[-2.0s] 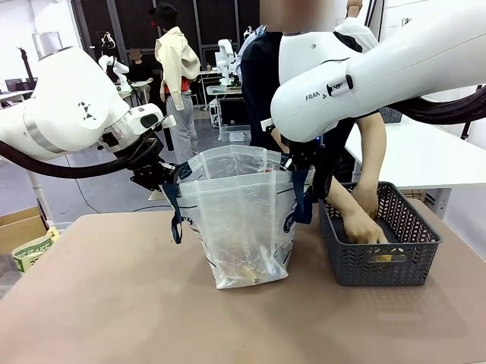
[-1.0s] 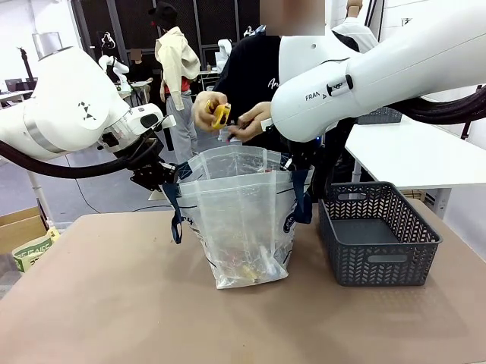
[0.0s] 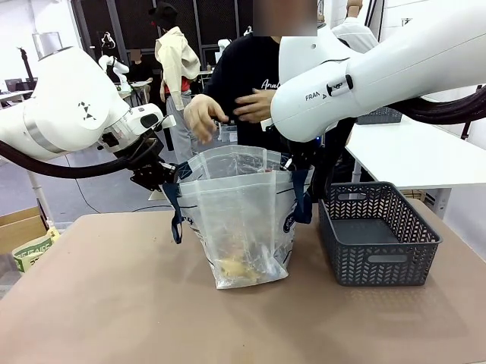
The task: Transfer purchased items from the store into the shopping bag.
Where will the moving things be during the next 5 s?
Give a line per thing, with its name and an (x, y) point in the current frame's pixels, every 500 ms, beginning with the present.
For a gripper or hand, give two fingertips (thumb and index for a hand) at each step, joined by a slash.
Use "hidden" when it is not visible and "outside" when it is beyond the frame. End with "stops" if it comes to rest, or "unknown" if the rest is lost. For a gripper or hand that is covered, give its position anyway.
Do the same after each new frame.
dark gray plastic basket: (377, 234) (377, 234) (377, 234) (377, 234) (377, 234) (374, 226) (371, 188) (383, 149) (404, 132) (429, 138) (438, 140)
yellow plastic item: (235, 268) (235, 265) (235, 264) (235, 264) (235, 264) (235, 264) (231, 268) (228, 274) (226, 278) stops
hand on the left: (226, 120)/(214, 133) (233, 174)/(227, 186) (240, 187)/(235, 200) (243, 188)/(238, 201) (242, 186)/(237, 200) (236, 185)/(231, 199) (283, 181)/(283, 190) (339, 147)/(348, 158) (372, 122)/(389, 135) (409, 128)/(422, 139) (423, 130)/(436, 141)
hand on the right: (236, 100)/(235, 111) (324, 177)/(327, 189) (341, 192)/(345, 204) (341, 191)/(346, 202) (350, 183)/(351, 199) (354, 174)/(356, 190) (344, 150)/(350, 163) (347, 126)/(358, 135) (364, 118)/(379, 125) (387, 134)/(395, 142) (394, 137)/(402, 147)
robot's left gripper: (176, 200)/(176, 200) (176, 200)/(176, 200) (176, 200)/(176, 200) (176, 200)/(176, 200) (176, 200)/(176, 200) (176, 199)/(176, 199) (187, 191)/(186, 191) (204, 184)/(203, 184) (208, 187)/(208, 187) stops
robot's right gripper: (305, 187)/(304, 187) (305, 187)/(304, 187) (305, 187)/(304, 187) (305, 187)/(304, 187) (305, 187)/(304, 187) (305, 187)/(305, 187) (304, 189)/(304, 189) (292, 184)/(291, 184) (289, 188)/(288, 188) (287, 192)/(286, 192) (286, 194)/(285, 194)

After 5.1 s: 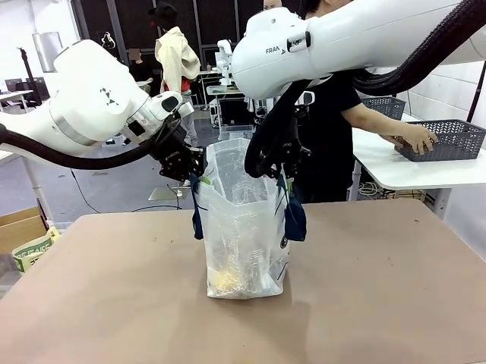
dark gray plastic basket: (377, 110) (377, 110) (377, 110) (377, 110) (377, 110) (377, 110) (377, 110) (376, 113) (376, 116) (394, 122) (411, 125)
hand on the left: (425, 130)/(437, 141) (425, 130)/(438, 141) (350, 173)/(342, 183) (346, 189)/(340, 198) (339, 199)/(333, 209) (334, 200)/(328, 210) (339, 199)/(333, 209) (335, 198)/(329, 209) stops
hand on the right: (395, 137)/(402, 147) (397, 132)/(396, 146) outside outside outside outside outside outside (368, 111)/(371, 116) (383, 114)/(385, 121) (398, 116)/(397, 124)
robot's left gripper: (208, 187)/(208, 187) (213, 187)/(213, 187) (225, 187)/(225, 187) (230, 187)/(230, 187) (233, 186)/(232, 186) (245, 176)/(231, 184) (251, 166)/(228, 185) (254, 166)/(230, 186) (264, 174)/(239, 193) (262, 184)/(237, 197) (257, 193)/(243, 198)
robot's right gripper: (286, 194)/(285, 194) (278, 190)/(278, 190) (266, 189)/(266, 189) stops

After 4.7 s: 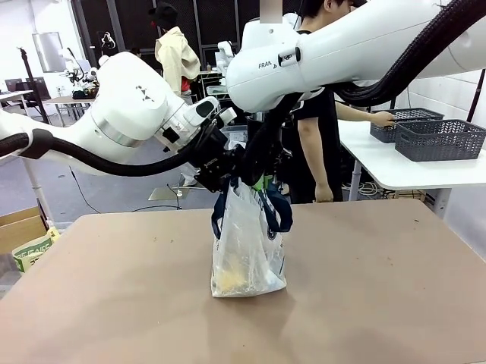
translucent shopping bag with blue handles: (249, 224) (249, 225) (250, 225) (251, 225) (251, 225) (253, 224) (255, 224) (255, 224) (254, 223) (239, 216) (206, 204)
yellow plastic item: (231, 278) (231, 278) (231, 278) (232, 278) (232, 278) (233, 278) (231, 278) (231, 278) (230, 276) (216, 268) (182, 250)
hand on the left: (332, 199)/(326, 209) (331, 199)/(325, 208) (330, 198)/(324, 208) (329, 198)/(323, 208) (327, 198)/(321, 208) (327, 198)/(320, 208) (331, 198)/(325, 208) (339, 199)/(332, 210) (343, 201)/(336, 211) (345, 203)/(339, 213) (345, 206)/(339, 216)
hand on the right: (394, 117)/(395, 124) (394, 115)/(393, 122) (371, 108)/(366, 114) outside outside outside outside outside outside outside outside
robot's left gripper: (260, 189)/(239, 198) (255, 194)/(245, 198) (250, 196)/(249, 196) (249, 196)/(248, 196) (249, 196)/(248, 196) (250, 196)/(249, 196) (250, 196)/(249, 196) (250, 196)/(249, 196) (250, 196)/(249, 196) (233, 179)/(233, 179) (201, 163)/(201, 163)
robot's right gripper: (264, 188)/(263, 188) (264, 188)/(263, 188) (263, 189)/(263, 189) (265, 185)/(257, 184) (284, 179)/(258, 173) (306, 171)/(273, 159) (328, 155)/(299, 150) (332, 143)/(310, 146) stops

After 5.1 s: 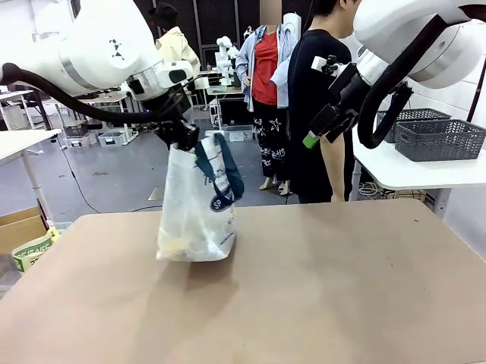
translucent shopping bag with blue handles: (199, 201) (157, 181) (108, 171) (85, 184) (89, 191) (75, 207) (65, 226) stops
yellow plastic item: (175, 246) (134, 224) (92, 218) (72, 230) (76, 238) (65, 254) (55, 273) stops
hand on the left: (345, 206)/(339, 216) (348, 207)/(342, 217) (350, 208)/(344, 217) (352, 207)/(346, 217) (353, 206)/(347, 216) (352, 207)/(346, 216) (351, 207)/(345, 217) (351, 207)/(345, 217) (352, 207)/(346, 217) (354, 207)/(348, 217) (356, 206)/(350, 216)
robot's left gripper: (193, 162)/(192, 162) (144, 143)/(143, 142) (87, 139)/(87, 138) (70, 152)/(69, 151) (74, 159)/(73, 159) (53, 177)/(52, 177) (44, 194)/(43, 194) (46, 194)/(44, 194) (57, 181)/(46, 175) (58, 167)/(36, 156) (74, 153)/(56, 145)

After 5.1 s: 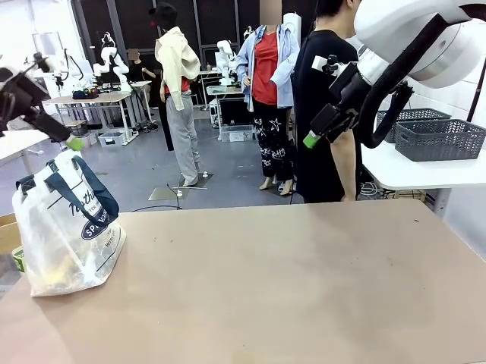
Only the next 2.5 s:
robot's left gripper: (82, 147)/(66, 138) (123, 144)/(121, 135) (120, 146)/(123, 137) stops

